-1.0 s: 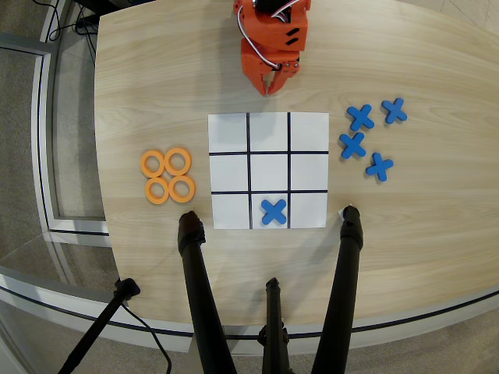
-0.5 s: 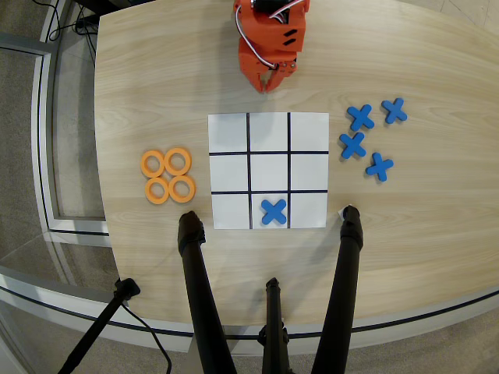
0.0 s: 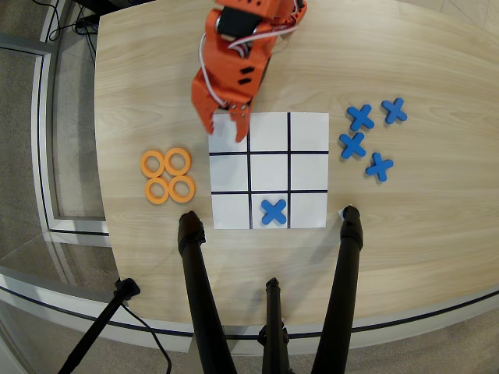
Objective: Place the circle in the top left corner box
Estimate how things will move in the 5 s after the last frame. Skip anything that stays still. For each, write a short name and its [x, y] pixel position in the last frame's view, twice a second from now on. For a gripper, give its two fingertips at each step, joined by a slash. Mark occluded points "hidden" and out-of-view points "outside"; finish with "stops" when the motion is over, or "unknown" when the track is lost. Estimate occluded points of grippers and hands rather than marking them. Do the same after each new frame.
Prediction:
orange ring: [178, 161] [178, 161] [178, 161] [178, 159] [179, 156] [179, 142] [177, 107] hidden [255, 135] [296, 180] [307, 206]
gripper: [212, 136]/[233, 143] [187, 159]/[208, 168] [177, 159]/[196, 168] [179, 157]/[197, 166] [181, 156]/[199, 164] [186, 134]/[204, 142] [185, 86]/[201, 96] [188, 85]/[190, 87] [270, 137]/[274, 137] [306, 181]/[309, 181] [317, 207]/[320, 207]

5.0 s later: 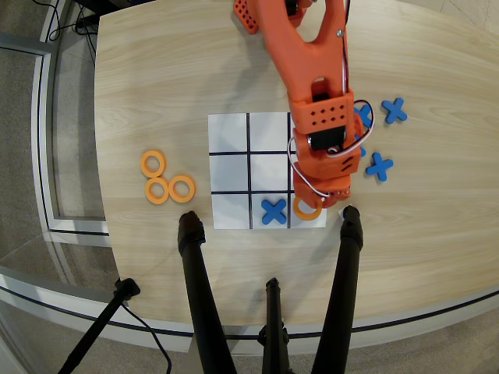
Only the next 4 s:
gripper: [317, 207]/[320, 207] [317, 208]/[320, 208] [316, 207]/[320, 207] [316, 207]/[323, 208] [287, 152]/[296, 152] [269, 101]/[269, 101] [194, 41]/[194, 42] [191, 19]/[191, 19] unknown

